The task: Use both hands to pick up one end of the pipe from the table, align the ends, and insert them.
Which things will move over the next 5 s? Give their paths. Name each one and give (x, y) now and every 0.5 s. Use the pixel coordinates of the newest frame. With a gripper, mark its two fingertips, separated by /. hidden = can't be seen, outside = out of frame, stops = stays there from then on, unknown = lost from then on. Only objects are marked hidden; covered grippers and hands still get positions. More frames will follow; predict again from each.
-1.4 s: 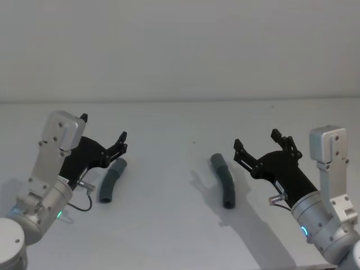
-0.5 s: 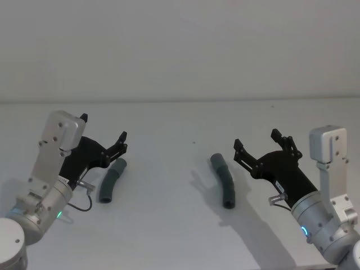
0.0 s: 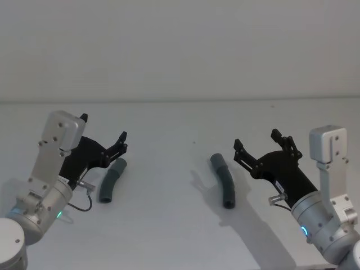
gray hose with white connector: (114, 176) (114, 176) (114, 176) (114, 176) (114, 176) (114, 176) (114, 176) (114, 176) (115, 177) (116, 177) (118, 165)
robot's left gripper: (87, 115)/(124, 133) (87, 115)/(124, 133) (93, 119)/(130, 135) (99, 135)/(134, 147) (98, 146)/(133, 159) (95, 151)/(130, 163) (95, 160)/(129, 171) (97, 164)/(130, 174) (108, 169)/(127, 175) (112, 172)/(123, 175) (114, 161)/(125, 165)

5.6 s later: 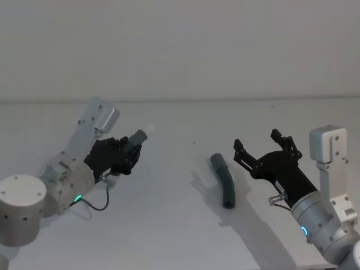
gray hose with white connector: (129, 147) (138, 143) (138, 153) (131, 165) (120, 174) (118, 175) (120, 176) stops
robot's left gripper: (128, 140)/(138, 146) (139, 137)/(147, 145) (143, 145)/(148, 156) (133, 161)/(135, 173) (121, 168)/(121, 179) (120, 169)/(120, 181) (122, 170)/(122, 182) stops
robot's right gripper: (237, 141)/(273, 130) (237, 141)/(273, 130) (237, 141)/(273, 130) (237, 141)/(273, 130) (237, 141)/(273, 130) (237, 141)/(273, 130) (231, 141)/(268, 130) (221, 155)/(256, 142) (215, 172)/(249, 158) (213, 170)/(247, 158) (212, 170)/(246, 160)

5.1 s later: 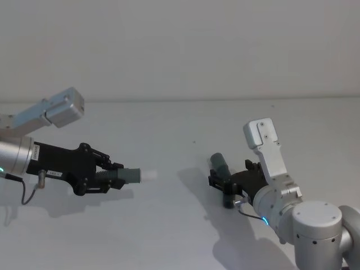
gray hose with open socket: (225, 180) (225, 180) (223, 180) (220, 176) (216, 169) (210, 149) (205, 136) (202, 132) (208, 144) (222, 168) (228, 177)
robot's right gripper: (212, 172)/(246, 162) (212, 179)/(245, 168) (214, 182)/(233, 175) (218, 190)/(226, 187) (217, 178)/(224, 175) (212, 156)/(219, 152) (206, 139)/(212, 133) (204, 136)/(209, 129) (212, 148)/(216, 139) (230, 172)/(231, 162) (235, 180)/(234, 170)

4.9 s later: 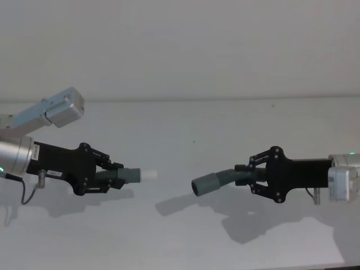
gray hose with white connector: (121, 176) (121, 176) (121, 176) (121, 176) (122, 174) (123, 172) (127, 171) (131, 171) (135, 172) (138, 173) (141, 174)
gray hose with open socket: (229, 178) (225, 175) (221, 174) (217, 171) (215, 170) (213, 168) (212, 167) stops
robot's left gripper: (122, 170)/(123, 182) (122, 170)/(123, 182) (122, 170)/(123, 182) (122, 170)/(123, 182) (122, 170)/(123, 181) (124, 166)/(125, 177) (128, 165)/(129, 177) (133, 165)/(134, 177) (137, 165)/(138, 177) (140, 167)/(141, 178) (142, 168)/(143, 179)
robot's right gripper: (235, 180)/(235, 170) (231, 176)/(231, 166) (226, 177)/(227, 167) (222, 173)/(222, 163) (218, 171)/(219, 162) (217, 171)/(218, 162) (217, 170)/(218, 161) stops

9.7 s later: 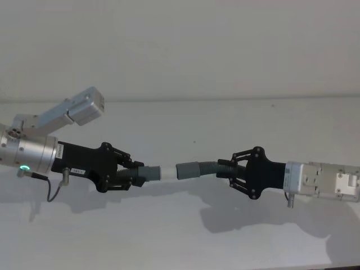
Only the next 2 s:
gray hose with open socket: (213, 169) (211, 170) (210, 170) (207, 171) (203, 172)
robot's right gripper: (217, 172)/(218, 163) (217, 170)/(218, 161) (216, 173)/(217, 163) (214, 176)/(215, 166) (209, 177)/(209, 168)

